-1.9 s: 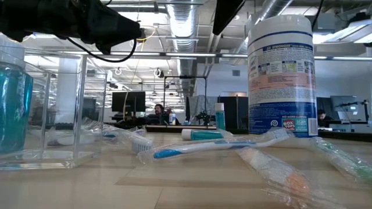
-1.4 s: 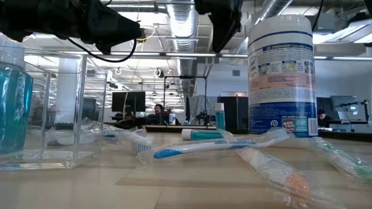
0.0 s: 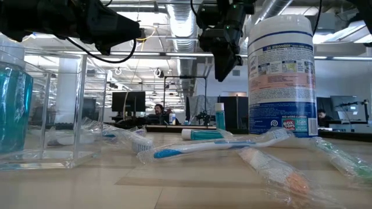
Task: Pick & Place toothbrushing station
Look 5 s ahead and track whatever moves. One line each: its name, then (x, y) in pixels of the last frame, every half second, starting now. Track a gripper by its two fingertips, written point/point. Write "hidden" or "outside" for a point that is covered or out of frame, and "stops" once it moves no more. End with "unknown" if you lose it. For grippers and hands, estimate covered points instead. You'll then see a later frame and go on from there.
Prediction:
small teal mouthwash bottle: (220, 118) (220, 118) (220, 118) (220, 118) (220, 118) (220, 118) (220, 118) (220, 118) (220, 118) (195, 122) (141, 129)
robot's right gripper: (216, 79)/(219, 81) (216, 88)/(221, 92) (214, 93)/(220, 97) (216, 105)/(221, 108) (214, 105)/(219, 108) (214, 105)/(219, 108) (213, 105)/(219, 108) (214, 105)/(220, 108) (216, 106)/(219, 108) stops

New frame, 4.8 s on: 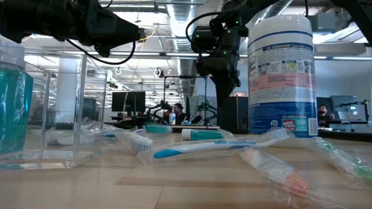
small teal mouthwash bottle: (158, 128) (115, 129) (109, 129) stops
robot's left gripper: (140, 36)/(138, 30) (140, 36)/(138, 30) (143, 64)/(144, 61) (144, 88)/(147, 85) (137, 89)/(140, 87) (134, 107)/(137, 106) (131, 112)/(134, 112) (125, 119)/(128, 120) (122, 119)/(126, 120) (123, 119)/(127, 120) (119, 126)/(122, 128)
robot's right gripper: (219, 106)/(219, 106) (214, 105)/(215, 105) (212, 104)/(212, 104) (211, 104)/(211, 104) (211, 104)/(211, 104) (211, 104)/(211, 104) (211, 104)/(211, 104) (209, 103)/(209, 103) stops

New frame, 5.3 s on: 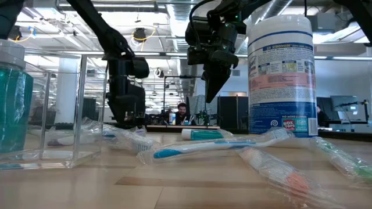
small teal mouthwash bottle: (108, 129) (107, 129) (105, 129) (103, 129) (103, 129) (105, 113) (99, 106) (95, 93) (85, 83) (69, 56) (50, 33)
robot's left gripper: (118, 121)/(121, 122) (106, 122)/(105, 124) (109, 125)/(107, 128) (105, 129)/(102, 132) (104, 129)/(103, 131) (118, 110)/(117, 110) (113, 101)/(111, 101) (112, 81)/(109, 79) (106, 72)/(100, 68) (87, 39)/(76, 31) (64, 4)/outside
robot's right gripper: (207, 102)/(207, 103) (205, 102)/(205, 102) (205, 102)/(205, 102) (204, 102)/(204, 102) (204, 102)/(204, 102) (204, 102)/(204, 102) (204, 102)/(204, 102) (204, 102)/(203, 102) (203, 101)/(203, 101) (201, 99)/(201, 99) (201, 97)/(201, 98)

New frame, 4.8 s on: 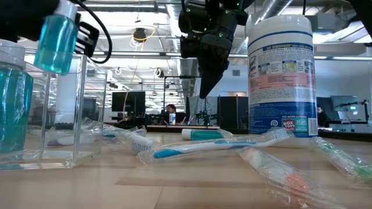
small teal mouthwash bottle: (58, 37) (39, 27) (23, 17) (15, 14) (13, 32) (10, 65) (7, 99) hidden hidden hidden hidden
robot's left gripper: (75, 16)/(61, 8) (55, 1)/outside outside outside outside (21, 7)/outside (25, 9)/outside (28, 10)/outside (42, 15)/outside (51, 18)/(19, 2) (71, 25)/(48, 11)
robot's right gripper: (201, 98)/(201, 98) (201, 97)/(201, 97) (201, 97)/(201, 97) (200, 97)/(201, 97) (201, 97)/(201, 97) (200, 97)/(201, 97) (200, 97)/(201, 97) (201, 97)/(201, 97) (208, 99)/(208, 99) (204, 97)/(204, 98) (205, 108)/(205, 111)

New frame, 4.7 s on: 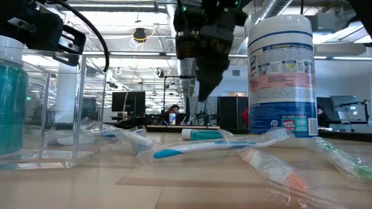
small teal mouthwash bottle: (203, 135) (203, 135) (203, 135) (203, 135) (203, 135) (203, 135) (206, 134) (209, 133) (201, 123) (183, 101) (164, 80)
robot's left gripper: (55, 20)/(26, 4) (72, 25)/(49, 12) (72, 25)/(50, 12) (72, 25)/(49, 12) (72, 25)/(49, 12) (72, 25)/(50, 12) (72, 25)/(49, 12) (72, 25)/(49, 12) (72, 25)/(50, 12) (89, 32)/(73, 21) (108, 25)/(100, 16)
robot's right gripper: (202, 101)/(202, 103) (205, 109)/(205, 112) (213, 140)/(213, 141) (212, 128)/(211, 129) (210, 127)/(210, 127) (205, 126)/(205, 127) (206, 135)/(206, 135) (209, 142)/(209, 141) (209, 141)/(208, 141) (193, 128)/(193, 128) (165, 97)/(165, 97)

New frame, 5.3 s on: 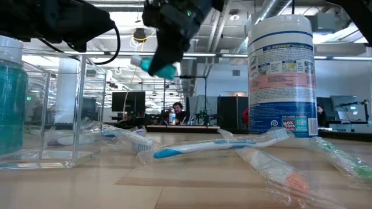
small teal mouthwash bottle: (153, 67) (138, 42) (121, 23) (114, 12) (110, 5) (108, 2) (109, 0) stops
robot's left gripper: (114, 24)/(109, 17) (112, 5)/outside (106, 1)/outside outside outside outside outside outside outside outside outside
robot's right gripper: (149, 73)/(150, 74) (133, 48)/(134, 50) (115, 28)/(116, 31) (106, 16)/(107, 19) (97, 1)/(98, 5) outside outside outside outside outside outside

